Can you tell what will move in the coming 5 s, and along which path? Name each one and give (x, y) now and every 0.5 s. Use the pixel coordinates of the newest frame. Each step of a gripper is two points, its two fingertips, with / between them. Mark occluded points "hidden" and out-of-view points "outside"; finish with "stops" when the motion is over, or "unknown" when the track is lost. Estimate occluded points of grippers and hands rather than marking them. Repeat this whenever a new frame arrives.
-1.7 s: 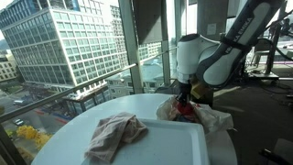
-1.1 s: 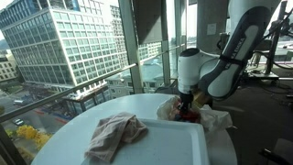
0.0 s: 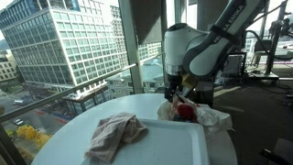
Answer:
pink cloth: (114, 134) (114, 134) (114, 134) (114, 135) (114, 131) (120, 116) (136, 99) (155, 94) (167, 101) (159, 120) (154, 131)
gripper: (180, 92)/(171, 102) (154, 90)/(144, 100) (132, 114)/(120, 126) (132, 123)/(123, 134) (128, 126)/(125, 130) (131, 104)/(129, 106) (152, 79)/(150, 80) (176, 61)/(174, 62) (182, 68)/(181, 69) (166, 99)/(165, 101) (159, 113)/(157, 118)

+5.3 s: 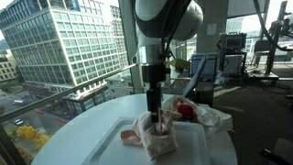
pink cloth: (153, 133) (153, 135) (152, 136) (150, 133) (148, 123) (156, 106) (168, 98) (176, 103) (185, 107) (188, 112) (185, 114)
gripper: (158, 112)/(156, 121) (157, 119)/(155, 132) (158, 127)/(158, 140) (157, 132)/(157, 137) (154, 130)/(154, 130) (153, 101)/(153, 101) (169, 88)/(169, 88) (182, 97)/(182, 97) (192, 108)/(192, 108) (185, 108)/(185, 108) (180, 114)/(180, 114)

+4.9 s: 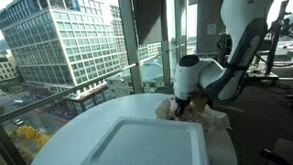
pink cloth: (185, 115) (182, 113) (180, 113) (177, 111) (176, 112) (176, 114) (177, 115) (177, 115) (174, 114) (171, 112) (170, 112)
white plastic bag: (194, 116) (191, 115) (190, 115) (190, 115) (191, 114) (192, 115) (192, 115) (191, 115) (190, 114) (188, 111) (187, 110)
gripper: (181, 114)/(181, 115) (180, 109)/(177, 114) (176, 106)/(166, 115) (169, 99)/(157, 108) (164, 107)/(151, 116) (170, 118)/(157, 126) (167, 124)/(154, 131) (161, 124)/(156, 127) (157, 117)/(157, 117) (154, 106)/(153, 106) (151, 98)/(150, 99)

